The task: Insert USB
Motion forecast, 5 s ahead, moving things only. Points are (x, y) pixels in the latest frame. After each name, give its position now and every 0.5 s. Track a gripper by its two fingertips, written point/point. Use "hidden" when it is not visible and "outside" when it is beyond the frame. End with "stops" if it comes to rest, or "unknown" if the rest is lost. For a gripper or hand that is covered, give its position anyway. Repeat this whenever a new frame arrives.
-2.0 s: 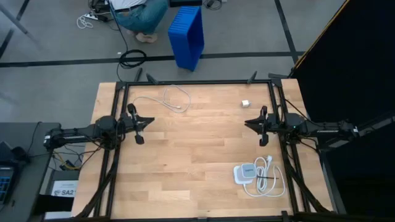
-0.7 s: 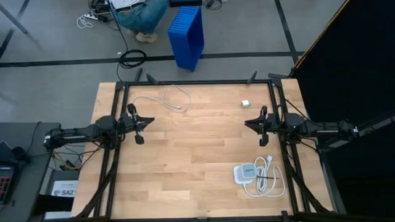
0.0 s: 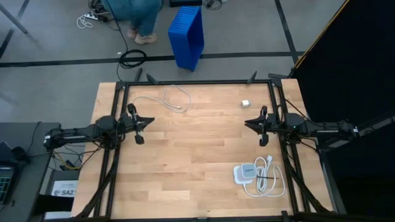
robot's left gripper: (154, 120)/(154, 120) (154, 120)/(154, 120) (154, 119)/(154, 119) (152, 116)/(152, 116) (147, 97)/(151, 101) (150, 93)/(155, 101) (132, 100)/(138, 106) (134, 104)/(140, 108) (134, 108)/(138, 111) (131, 105)/(133, 110) (134, 111)/(133, 116)

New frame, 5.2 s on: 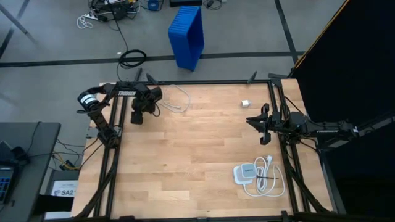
white USB cable: (167, 100) (167, 100) (167, 100) (175, 101) (183, 102) (191, 103) (194, 108) stops
robot's left gripper: (136, 109)/(136, 114) (136, 107)/(135, 111) (137, 107)/(135, 111) (133, 108)/(132, 112) (140, 111)/(140, 111) (184, 132)/(184, 132) (185, 138)/(184, 140) (194, 123)/(192, 129) (194, 118)/(193, 125) (191, 127)/(191, 133) (189, 130)/(189, 136)
robot's right gripper: (247, 120)/(247, 119) (247, 120)/(247, 119) (247, 120)/(247, 119) (247, 120)/(247, 119) (247, 120)/(247, 119) (253, 115)/(253, 113) (253, 114)/(253, 113) (253, 115)/(253, 113) (246, 110)/(246, 108) (237, 102)/(239, 98) (246, 103)/(249, 95)

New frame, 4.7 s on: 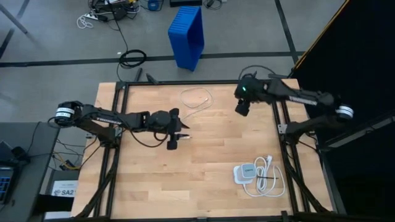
robot's left gripper: (189, 129)/(189, 135) (189, 132)/(189, 138) (189, 133)/(188, 139) (188, 133)/(188, 139) (188, 133)/(187, 139) stops
robot's right gripper: (240, 100)/(243, 94) (245, 102)/(247, 95) (244, 103)/(245, 96) (244, 103)/(245, 96) (246, 106)/(247, 98) (244, 106)/(244, 97) (245, 108)/(246, 101) (245, 107)/(246, 104) (236, 100)/(237, 96) (224, 135)/(225, 131) (221, 142)/(221, 138)

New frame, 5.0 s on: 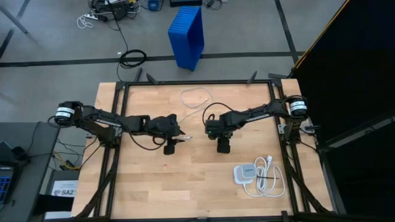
robot's right gripper: (221, 142)/(221, 138) (219, 146)/(220, 137) (201, 142)/(201, 134) (187, 143)/(188, 136) (190, 138)/(191, 134) (189, 140)/(189, 136) stops

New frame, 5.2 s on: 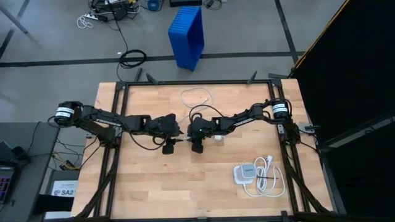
white USB cable: (194, 108) (194, 108) (193, 109) (193, 110) (193, 111) (193, 113) (193, 116) stops
robot's left gripper: (183, 134)/(183, 140) (183, 134)/(183, 140) (182, 135)/(182, 141) (184, 136)/(184, 141) (179, 149)/(177, 156) (190, 142)/(190, 149) (193, 133)/(194, 140) (194, 131)/(195, 138) (196, 132)/(196, 139) (196, 136)/(196, 137) (192, 135)/(192, 135)
robot's right gripper: (189, 143)/(189, 139) (190, 143)/(191, 140) (190, 142)/(190, 142) (187, 141)/(187, 141) (186, 133)/(186, 133) (200, 127)/(200, 127) (197, 133)/(197, 133) (195, 135)/(195, 135) (192, 138)/(192, 138) (192, 139)/(192, 139) (192, 139)/(192, 133)

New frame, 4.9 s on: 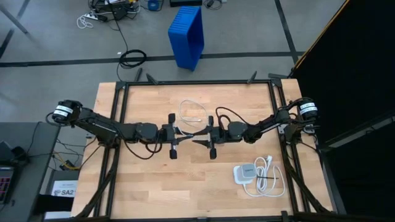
robot's left gripper: (193, 135)/(193, 135) (192, 137)/(192, 137) (191, 138)/(191, 138) (188, 133)/(188, 136) (181, 132)/(181, 136) (187, 132)/(187, 140) (190, 132)/(190, 137) (190, 135)/(190, 135) stops
robot's right gripper: (192, 140)/(192, 135) (188, 141)/(188, 136) (188, 140)/(188, 140) (187, 138)/(187, 138) (186, 138)/(186, 138) (186, 138)/(186, 138) (186, 138)/(186, 138) (186, 138)/(186, 138) (189, 139)/(189, 135) (208, 133)/(210, 126) (215, 139)/(218, 129)

